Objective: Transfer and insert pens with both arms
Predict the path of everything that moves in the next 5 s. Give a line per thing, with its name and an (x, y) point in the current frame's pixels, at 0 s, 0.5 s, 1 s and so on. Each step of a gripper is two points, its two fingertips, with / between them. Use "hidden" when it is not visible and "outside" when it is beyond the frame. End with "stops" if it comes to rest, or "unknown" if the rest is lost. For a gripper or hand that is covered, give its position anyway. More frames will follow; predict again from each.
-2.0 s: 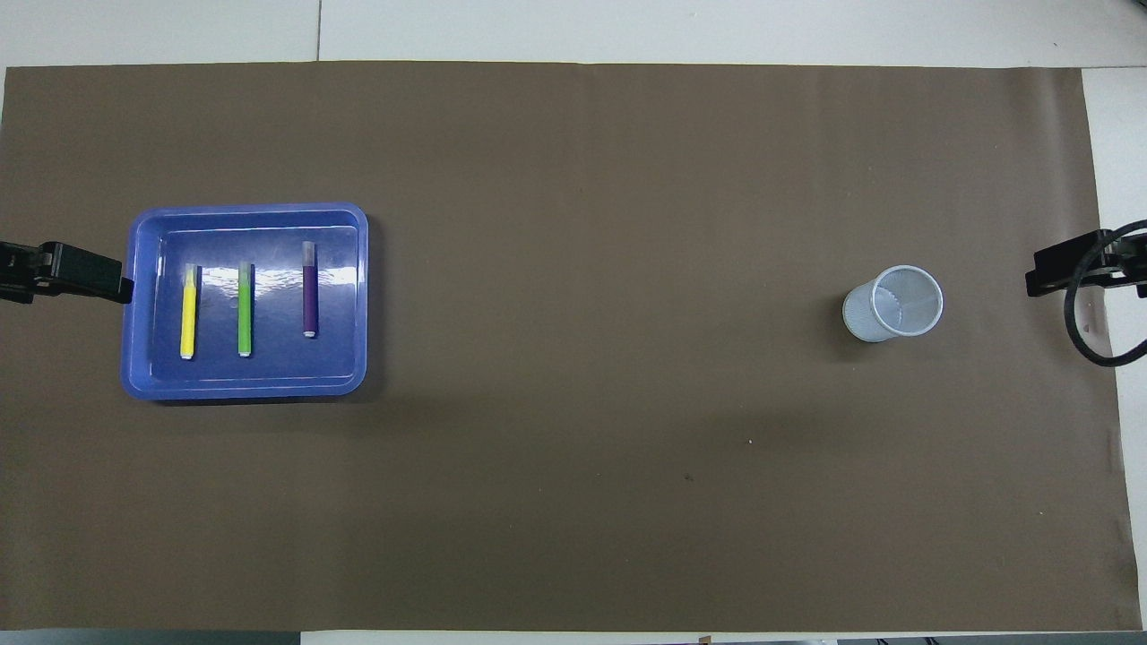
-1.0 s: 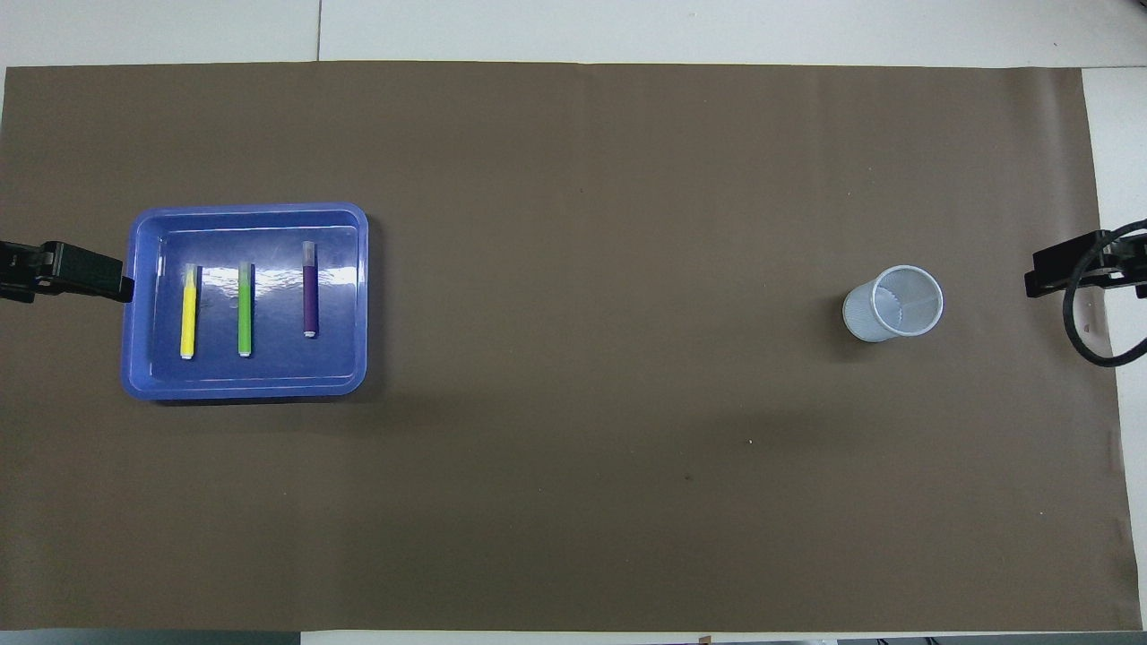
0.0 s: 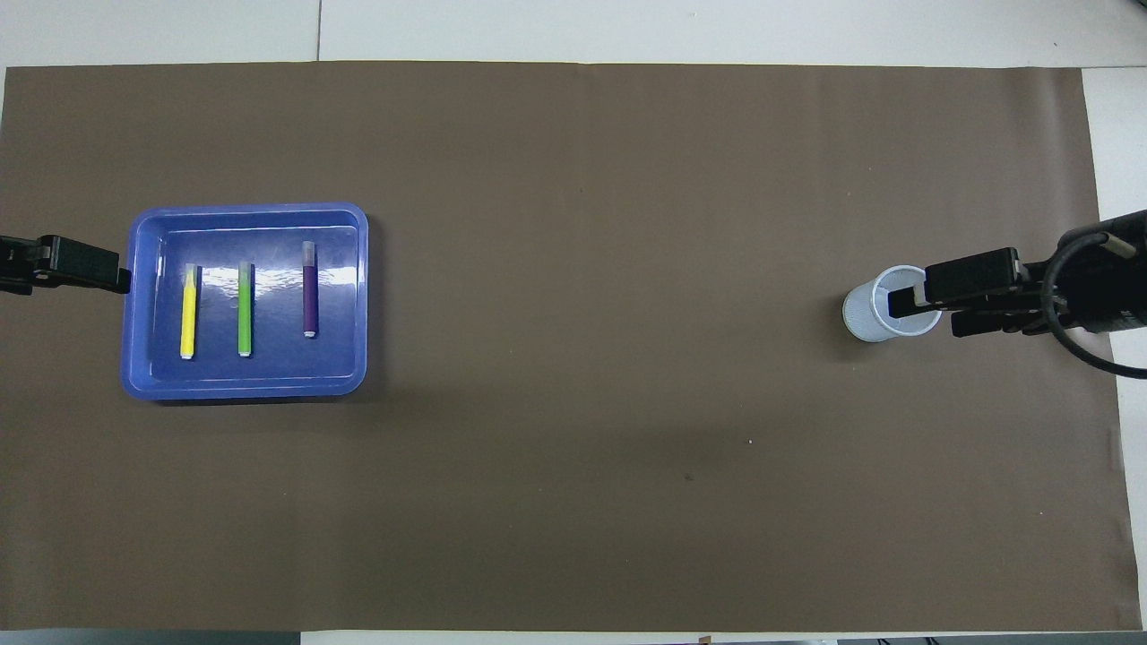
purple pen: (310, 290) (310, 290) (310, 290) (307, 291) (298, 293) (285, 290) (337, 277) (469, 273) (587, 286) (636, 288) (638, 290)
robot's left gripper: (120, 282)/(27, 284) (244, 271)/(165, 267) (307, 267)/(241, 264) (328, 275)/(268, 270) (313, 274)/(302, 273) (275, 272)/(263, 273) (322, 247)/(311, 254) (471, 253)/(464, 266) (566, 268)/(562, 282) (613, 267)/(610, 283) (611, 271)/(608, 286)
robot's right gripper: (951, 325)/(892, 307) (885, 338)/(842, 304) (869, 343)/(823, 312) (869, 343)/(823, 312) (869, 344)/(823, 312) (869, 344)/(824, 312) (859, 337)/(818, 301) (752, 332)/(715, 292) (704, 325)/(671, 279) (665, 322)/(635, 280) (666, 315)/(640, 278)

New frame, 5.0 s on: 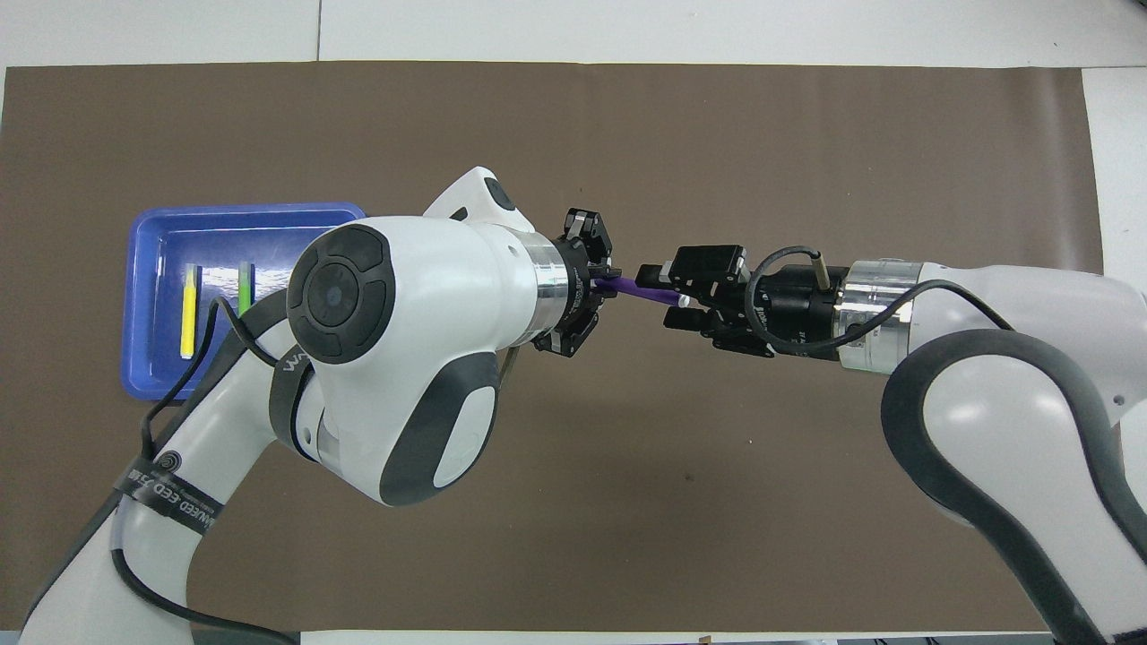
purple pen: (638, 290) (636, 290) (636, 290) (629, 283) (625, 285) (798, 294) (910, 280) (920, 289) (902, 302) (889, 301) (889, 301)
robot's left gripper: (611, 271)/(608, 286) (609, 271)/(607, 286) (609, 271)/(606, 286) (604, 266)/(601, 281) (590, 252)/(568, 311) (457, 245)/(395, 294) (337, 271)/(269, 282) (275, 284)/(213, 283) (259, 295)/(228, 295) (249, 292)/(238, 293) (243, 291)/(231, 293)
robot's right gripper: (665, 315)/(640, 278) (659, 307)/(641, 281) (660, 303)/(644, 277) (654, 296)/(647, 285) (658, 294)/(650, 285) (855, 299)/(842, 300) (952, 274)/(937, 283) (952, 282)/(938, 291) (959, 280)/(921, 304) (934, 260)/(871, 290) (833, 289)/(775, 272)

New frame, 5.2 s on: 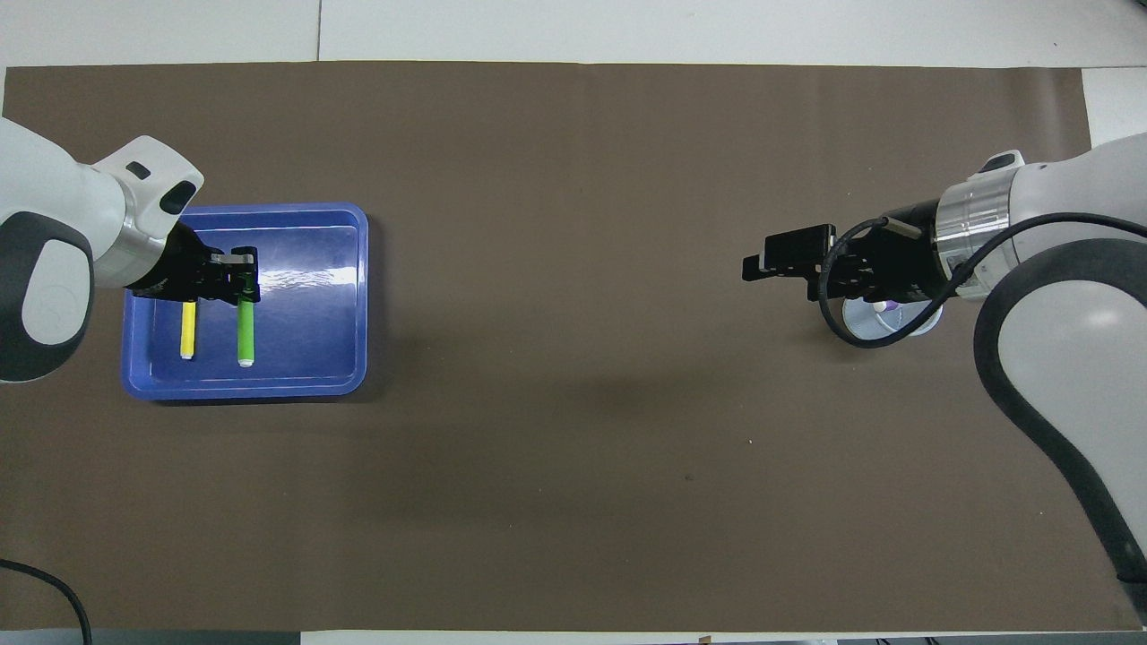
green pen: (247, 317) (369, 307) (490, 296) (562, 290) (585, 285) (591, 286) (587, 284) (585, 283) (668, 285) (832, 288) (941, 282)
robot's left gripper: (252, 292)/(239, 294) (360, 294)/(349, 304) (470, 278)/(465, 292) (541, 280)/(539, 295) (563, 269)/(562, 284) (565, 273)/(564, 288) (558, 268)/(557, 283) (560, 266)/(557, 289) (493, 245)/(451, 315) (367, 252)/(305, 290) (271, 287)/(205, 300)
robot's right gripper: (806, 289)/(747, 270) (738, 287)/(687, 251) (700, 272)/(665, 220) (646, 283)/(613, 230) (619, 297)/(587, 254) (616, 298)/(587, 259) (605, 290)/(597, 279) (605, 291)/(596, 280) (700, 286)/(688, 279) (947, 263)/(932, 268) (983, 264)/(968, 272)

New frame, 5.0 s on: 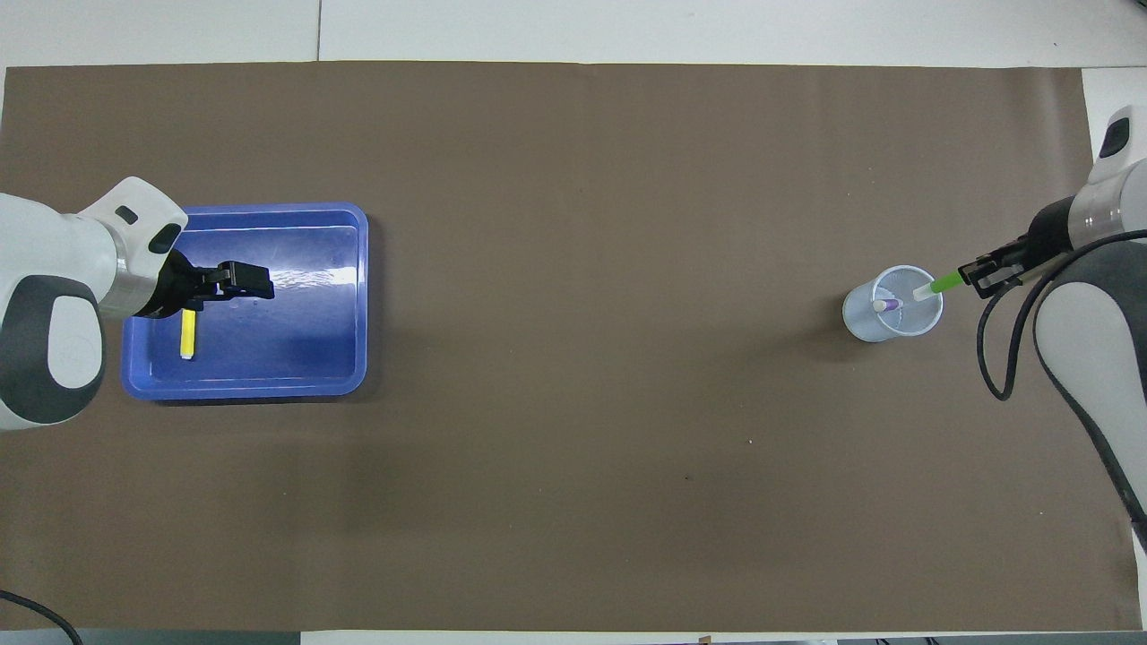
green pen: (948, 281) (927, 287) (906, 294) (905, 294) (905, 294) (905, 294) hidden hidden hidden hidden hidden
yellow pen: (188, 312) (188, 312) (188, 312) (194, 312) (223, 305) (337, 287) (487, 270) (562, 269) (597, 279) (603, 286) (605, 285)
robot's left gripper: (267, 288)/(201, 300) (216, 296)/(153, 297) (225, 294)/(166, 294) (207, 292)/(186, 292) (224, 284)/(213, 286) (331, 260)/(319, 267) (475, 250)/(469, 262) (553, 247)/(549, 261) (576, 258)/(572, 272) (585, 269)/(580, 282) (583, 267)/(579, 281)
robot's right gripper: (981, 266)/(966, 274) (950, 287)/(936, 295) (977, 263)/(919, 294) (862, 272)/(805, 267) (774, 295)/(724, 256) (721, 301)/(677, 250) (668, 312)/(627, 263) (645, 315)/(607, 275) (640, 310)/(608, 280) (633, 303)/(615, 286) (626, 299)/(617, 289)

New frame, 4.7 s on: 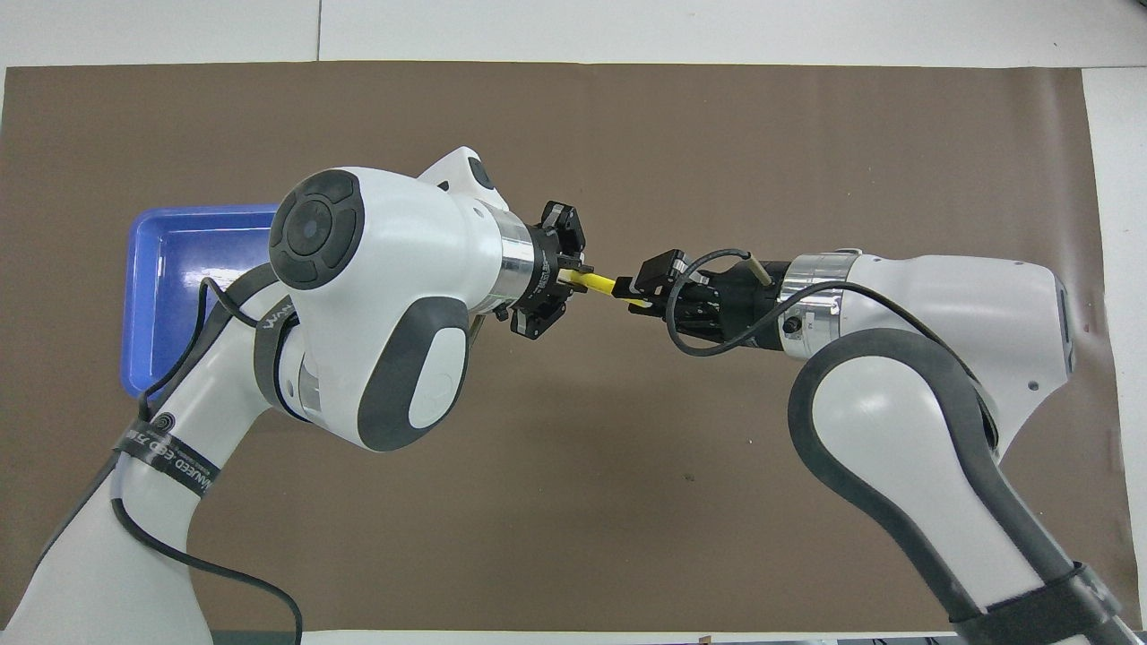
yellow pen: (604, 287) (620, 284) (697, 281) (850, 269) (926, 278) (928, 297) (920, 302) stops
robot's left gripper: (584, 268)/(579, 282) (588, 263)/(577, 293) (537, 249)/(485, 307) (405, 270)/(335, 294) (268, 288)/(190, 297) (170, 294)/(83, 299) (151, 303)/(60, 307) (146, 304)/(54, 307) (139, 305)/(44, 306) stops
robot's right gripper: (631, 302)/(616, 287) (625, 296)/(617, 288) (685, 289)/(675, 282) (899, 272)/(885, 276) (986, 263)/(972, 271) (964, 296)/(951, 304) (1000, 269)/(947, 302) (1110, 278)/(1013, 303) (1136, 284)/(1037, 302) (1129, 286)/(1028, 296) (1132, 285)/(1031, 293)

